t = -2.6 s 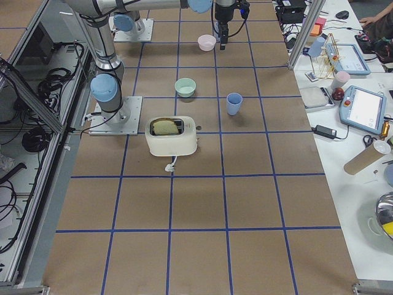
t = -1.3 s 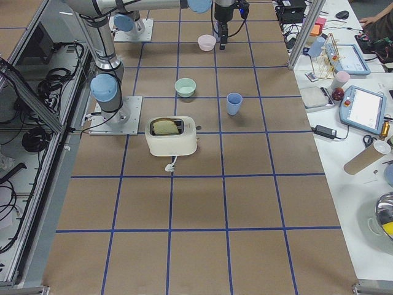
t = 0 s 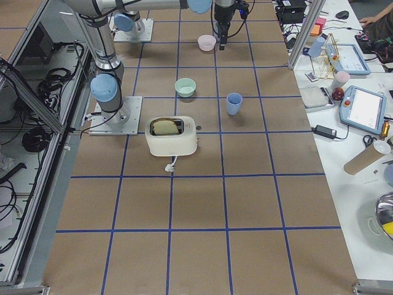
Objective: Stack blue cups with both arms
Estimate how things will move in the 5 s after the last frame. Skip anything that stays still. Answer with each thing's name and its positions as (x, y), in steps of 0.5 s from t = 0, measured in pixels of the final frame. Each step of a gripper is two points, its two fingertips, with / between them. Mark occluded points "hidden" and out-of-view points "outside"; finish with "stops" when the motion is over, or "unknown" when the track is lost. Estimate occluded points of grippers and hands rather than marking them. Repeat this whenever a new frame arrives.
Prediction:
blue cup: hidden hidden (236, 38) (231, 45) (223, 54) (220, 58) (219, 60) hidden hidden hidden hidden
left gripper: (222, 50)/(222, 46) (222, 50)/(222, 46) (222, 50)/(222, 46) (222, 50)/(222, 46) (222, 50)/(222, 47) (222, 51)/(222, 47) (222, 51)/(222, 47) (226, 71)/(226, 67) (230, 91)/(230, 86) (233, 108)/(234, 103) (231, 114)/(232, 109)
right gripper: outside outside (239, 37)/(239, 34) (234, 44)/(234, 41) (226, 55)/(226, 51) (225, 51)/(225, 47) (226, 41)/(226, 37) outside outside outside outside

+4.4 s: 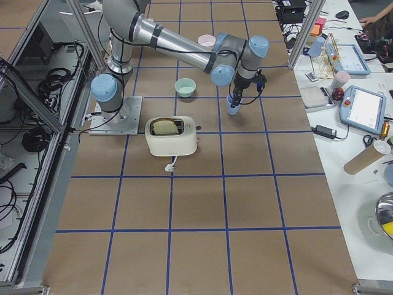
blue cup: (234, 104) (234, 104) (234, 97) (234, 90) (234, 82) (229, 65) (223, 47) (221, 45) (220, 49) (219, 52) (219, 52)
left gripper: (233, 108)/(234, 103) (231, 113)/(232, 108) (232, 106)/(233, 101) (234, 96)/(234, 92) (235, 86)/(235, 83) (229, 68)/(229, 65) (223, 51)/(223, 47) (221, 48)/(221, 45) (220, 51)/(220, 48) (221, 55)/(221, 52) (230, 64)/(230, 60)

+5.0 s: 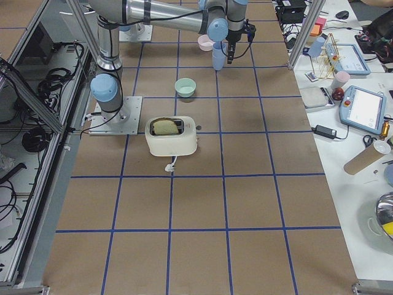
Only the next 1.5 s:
left gripper: (230, 64)/(230, 60) (220, 56)/(220, 52) (214, 50)/(214, 46) (214, 50)/(214, 46)

